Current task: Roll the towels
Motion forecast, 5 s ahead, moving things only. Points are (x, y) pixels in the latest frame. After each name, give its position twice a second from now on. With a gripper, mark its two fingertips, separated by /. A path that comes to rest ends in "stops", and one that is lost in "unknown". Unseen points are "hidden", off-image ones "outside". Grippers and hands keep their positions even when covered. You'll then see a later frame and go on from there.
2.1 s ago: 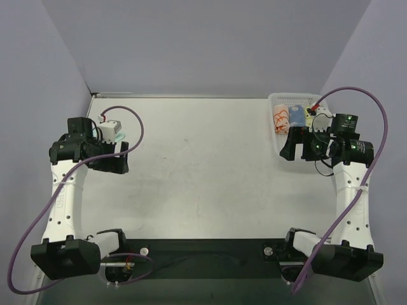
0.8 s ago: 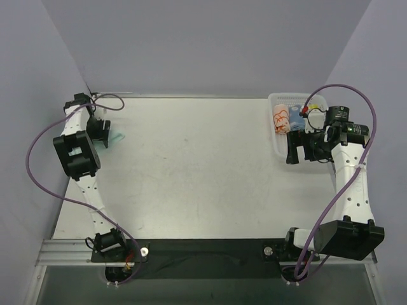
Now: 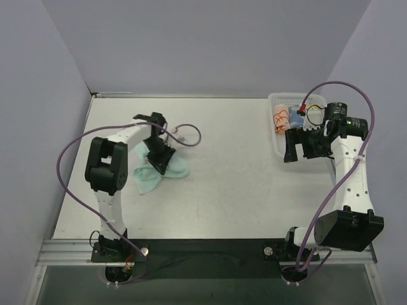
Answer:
mint green towel: (157, 169) (183, 182) (188, 184) (188, 184) (187, 177) (181, 145) (163, 154) (157, 163) (156, 164) (155, 165) (160, 153)
robot's left gripper: (161, 172)/(164, 174) (161, 163)/(168, 170) (175, 161)/(181, 174) (185, 168)/(185, 168) (188, 139)/(188, 139) (184, 81)/(184, 81) (138, 99)/(138, 99) (123, 126)/(123, 126) (117, 128)/(117, 128) (118, 129)/(118, 129) (121, 97)/(121, 97)
robot's right gripper: (285, 161)/(307, 157) (264, 164)/(276, 161) (252, 164)/(262, 163) (252, 164)/(262, 163) (252, 162)/(262, 160) (251, 153)/(265, 150) (236, 159)/(251, 154) (210, 151)/(220, 147) (202, 157)/(210, 153) (204, 160)/(205, 159) (249, 118)/(250, 117)

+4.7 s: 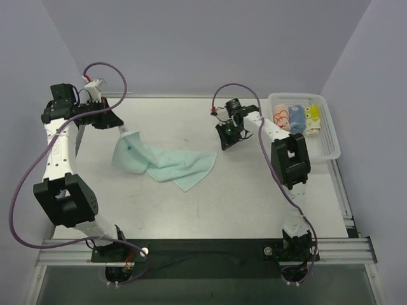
mint green towel: (162, 161) (158, 147) (162, 149) (166, 153) (172, 147) (189, 136) (193, 170) (197, 182) stops
robot's left gripper: (122, 122)/(122, 122) (122, 90)/(122, 90) (130, 118)/(130, 118) (129, 123)/(129, 123) (129, 123)/(129, 123) (125, 98)/(125, 98) (139, 170)/(141, 176) (130, 169)/(136, 175) (137, 160)/(144, 165) (137, 157)/(145, 162) (145, 158)/(147, 160)
robot's right gripper: (223, 149)/(224, 149) (236, 114)/(246, 108) (206, 149)/(218, 143) (200, 151)/(211, 145) (205, 150)/(207, 149) (247, 108)/(248, 107) (248, 202)/(249, 189) (246, 181)/(254, 167) (250, 171)/(261, 167) (247, 171)/(255, 167) (246, 169)/(248, 169)

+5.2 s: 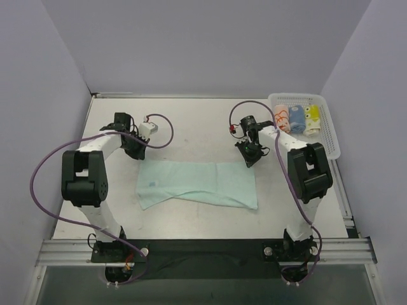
mint green towel: (197, 182) (208, 172) (208, 173) (206, 171) (201, 165) (196, 171) (197, 189) (196, 178) (195, 167) stops
robot's left gripper: (144, 157)/(144, 157) (135, 137)/(139, 139) (147, 162)/(156, 167) (153, 163)/(153, 163) (140, 147)/(140, 147) (124, 156)/(124, 156) (128, 168)/(128, 168) (141, 157)/(141, 157) (131, 139)/(147, 145) (133, 155)/(133, 155) (144, 182)/(144, 182)
robot's right gripper: (248, 166)/(250, 165) (251, 147)/(253, 146) (252, 153)/(253, 152) (251, 154)/(253, 153) (259, 151)/(261, 150) (269, 163)/(271, 162) (258, 163)/(260, 161) (246, 152)/(247, 151) (240, 142)/(255, 132) (245, 167)/(250, 164) (246, 181)/(248, 180)

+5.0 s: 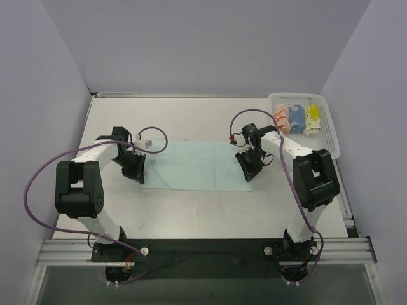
mint green towel: (195, 166) (196, 166) (189, 169) (187, 171) (187, 171) (187, 171) (187, 171) (187, 171) (186, 171) (184, 171) (183, 177)
robot's left gripper: (144, 182)/(144, 182) (142, 186)/(142, 186) (131, 192)/(131, 192) (122, 157)/(130, 161) (127, 141)/(134, 143) (128, 142)/(134, 143) (129, 145)/(136, 146) (133, 147)/(139, 148) (140, 147)/(140, 147) (133, 144)/(133, 144) (127, 163)/(127, 163)
robot's right gripper: (246, 181)/(248, 180) (248, 186)/(249, 185) (243, 189)/(245, 188) (235, 174)/(247, 166) (241, 147)/(250, 143) (238, 149)/(247, 146) (240, 149)/(241, 149) (239, 149)/(241, 149) (240, 149)/(241, 149) (238, 147)/(240, 147) (241, 166)/(242, 165)

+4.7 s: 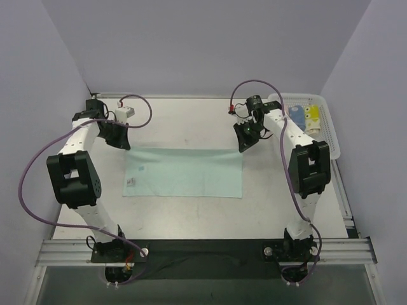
mint green towel: (183, 172) (183, 181) (182, 181) (182, 182) (182, 186) (183, 181) (183, 179) stops
robot's left gripper: (129, 147)/(129, 147) (130, 181)/(130, 181) (129, 180)/(129, 180) (126, 176)/(126, 176) (127, 195)/(127, 195) (128, 183)/(128, 183) (125, 170)/(125, 170) (127, 187)/(127, 187) (124, 177)/(124, 177) (125, 176)/(125, 176) (126, 189)/(127, 189)
robot's right gripper: (241, 151)/(242, 150) (238, 175)/(239, 174) (238, 174)/(239, 173) (238, 171)/(240, 170) (237, 184)/(238, 183) (241, 165)/(243, 164) (241, 163)/(243, 162) (239, 178)/(240, 177) (239, 172)/(240, 171) (240, 164)/(242, 163) (240, 172)/(242, 171)

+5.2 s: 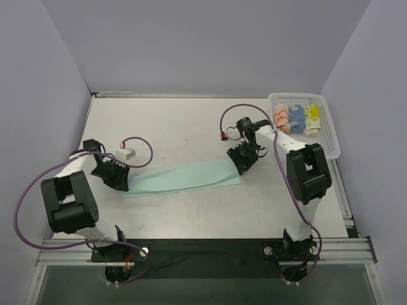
mint green towel: (182, 178) (181, 179) (181, 178) (182, 177) (182, 176) (182, 175) (182, 174) (182, 173) (183, 173) (185, 169) (185, 169)
robot's left gripper: (124, 187)/(128, 189) (124, 175)/(129, 178) (126, 177)/(128, 177) (113, 166)/(121, 167) (120, 173)/(127, 173) (124, 170)/(124, 170) (121, 168)/(123, 168) (123, 156)/(127, 156) (143, 168)/(144, 168) (136, 157)/(142, 156) (132, 160)/(139, 160)
robot's right gripper: (240, 174)/(245, 171) (235, 170)/(240, 167) (232, 170)/(237, 168) (235, 168)/(240, 166) (235, 167)/(240, 164) (236, 167)/(240, 164) (235, 167)/(240, 163) (228, 159)/(235, 155) (226, 169)/(231, 166) (231, 158)/(237, 155) (240, 155)/(250, 153)

